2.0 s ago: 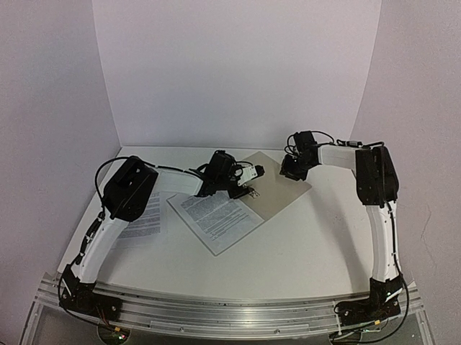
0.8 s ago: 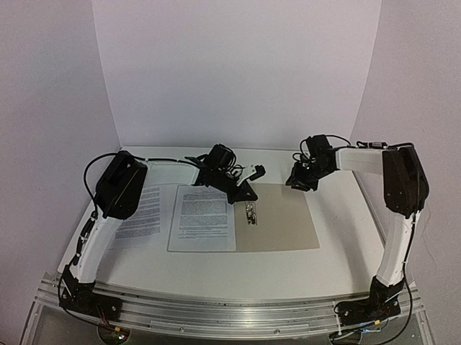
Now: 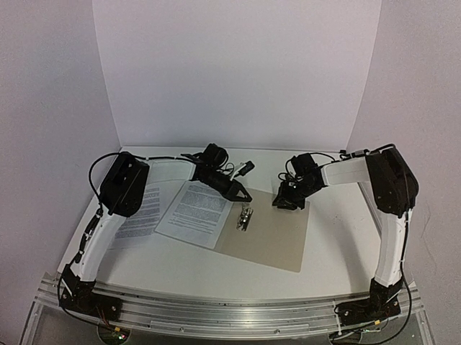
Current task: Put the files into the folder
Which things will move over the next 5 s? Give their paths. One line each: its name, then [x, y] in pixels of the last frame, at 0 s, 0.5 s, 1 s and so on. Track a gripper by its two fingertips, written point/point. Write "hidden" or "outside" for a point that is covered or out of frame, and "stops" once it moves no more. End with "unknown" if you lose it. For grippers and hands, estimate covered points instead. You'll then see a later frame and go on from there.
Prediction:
tan folder with metal clip: [233, 222] [233, 222] [233, 222] [233, 222] [238, 223] [243, 224] [247, 225] stops
robot's left gripper: [249, 199]/[250, 200] [248, 191]/[254, 195] [222, 166]/[232, 172] [169, 190]/[183, 193] [168, 201]/[184, 203] [178, 207]/[193, 209] [180, 221]/[195, 221] [128, 188]/[148, 181] [100, 210]/[120, 201] [110, 212]/[126, 203] [120, 213]/[128, 208]
robot's right gripper: [275, 204]/[279, 206] [274, 204]/[279, 206] [274, 190]/[280, 194] [274, 217]/[286, 222] [290, 241]/[306, 247] [302, 231]/[317, 237] [291, 198]/[307, 203] [203, 166]/[223, 173] [158, 211]/[175, 215] [154, 208]/[169, 215] [153, 207]/[167, 215]

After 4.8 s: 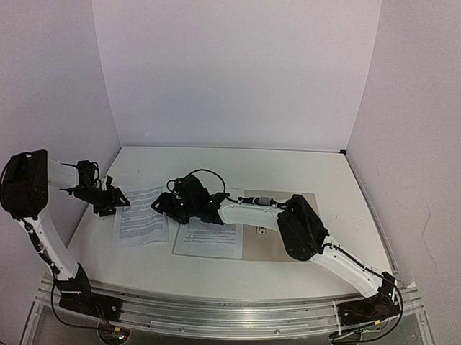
white printed paper sheet: [141, 213] [145, 213] [138, 196] [158, 164] [178, 133] [190, 114] [199, 115] [227, 133] [277, 162] [306, 209] [302, 213]
robot's left gripper: [117, 211]/[129, 204] [123, 212]/[123, 212] [118, 189]/[118, 189] [143, 138]/[143, 139] [157, 104]/[157, 104] [161, 97]/[161, 98] [164, 100]/[164, 101] [158, 120]/[173, 131] [190, 177]/[204, 188] [187, 209]/[201, 220] [180, 213]/[195, 224]
robot's right gripper: [153, 207]/[168, 215] [152, 208]/[167, 215] [156, 206]/[173, 214] [194, 165]/[216, 169] [207, 165]/[222, 159] [214, 133]/[223, 126] [212, 130]/[212, 130] [240, 134]/[240, 134] [299, 166]/[299, 166] [315, 200]/[315, 200] [314, 205]/[314, 205]

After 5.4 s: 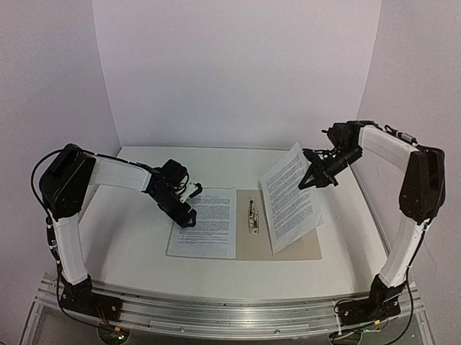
white printed paper sheet: [290, 199] [285, 199] [288, 203] [289, 207] [285, 213] [285, 220] [284, 224] [284, 221] stops
robot's right gripper: [300, 188]/[300, 188] [295, 197]/[295, 197] [302, 194]/[302, 194] [299, 193]/[299, 193] [296, 202]/[296, 202] [297, 211]/[297, 211] [299, 218]/[301, 220] [302, 223]/[302, 223] [298, 212]/[298, 212] [298, 217]/[298, 217] [296, 214]/[296, 214]

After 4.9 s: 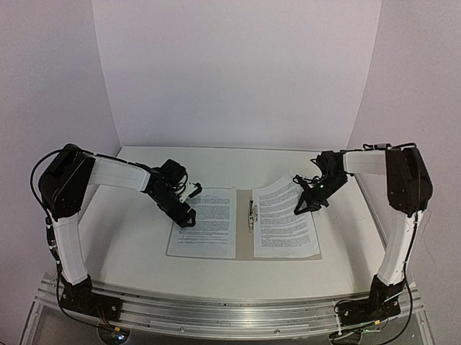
robot's left gripper: [178, 214]/[193, 225] [178, 214]/[193, 225] [178, 214]/[193, 225] [178, 214]/[193, 225] [178, 214]/[193, 226] [178, 214]/[193, 226] [177, 216]/[191, 228] [181, 210]/[192, 224] [212, 224]/[211, 252] [220, 234]/[217, 262] [219, 234]/[218, 261]
robot's right gripper: [296, 213]/[296, 213] [295, 215]/[295, 215] [296, 216]/[296, 216] [290, 215]/[302, 218] [290, 211]/[310, 215] [295, 201]/[317, 204] [254, 181]/[266, 181] [246, 187]/[251, 187] [243, 191]/[248, 191] [243, 198]/[248, 198] [243, 203]/[247, 204]

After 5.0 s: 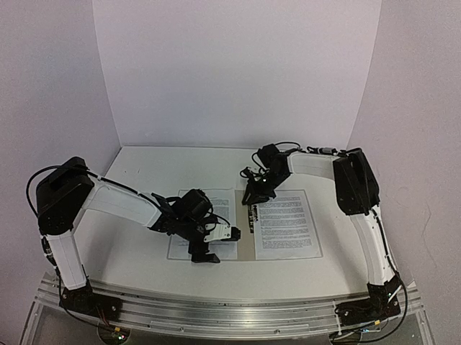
white printed paper sheet: [284, 224] [284, 223] [285, 222] [285, 222] [285, 222] [282, 218] [278, 215] stops
robot's left gripper: [219, 234]/[218, 261] [219, 233]/[218, 260] [219, 233]/[219, 260] [218, 233]/[217, 260] [221, 225]/[221, 253] [225, 219]/[231, 239] [222, 225]/[228, 243] stops
robot's right gripper: [243, 204]/[248, 204] [242, 200]/[247, 200] [244, 209]/[248, 210] [250, 200]/[255, 202] [250, 210]/[255, 212] [250, 217]/[252, 218] [250, 220]/[253, 222] [250, 212]/[254, 215] [253, 216]/[255, 217] [253, 218]/[255, 219] [256, 226]/[256, 226]

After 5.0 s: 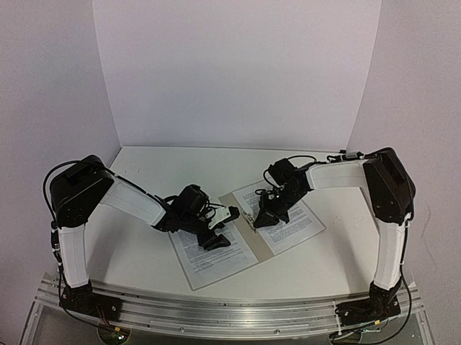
tan folder with metal clip: [239, 229] [239, 229] [239, 228] [239, 226] [239, 224] [239, 221] [239, 220] stops
white printed paper sheet: [277, 214] [277, 214] [277, 213] [276, 210] [274, 207] [272, 203] [270, 199] [266, 196] stops
robot's right gripper: [256, 226]/[256, 226] [257, 228]/[257, 228] [258, 227]/[258, 227] [259, 225]/[259, 225] [258, 224]/[258, 224] [259, 220]/[259, 220] [259, 220]/[259, 220] [257, 217]/[257, 217] [256, 215]/[256, 215] stops

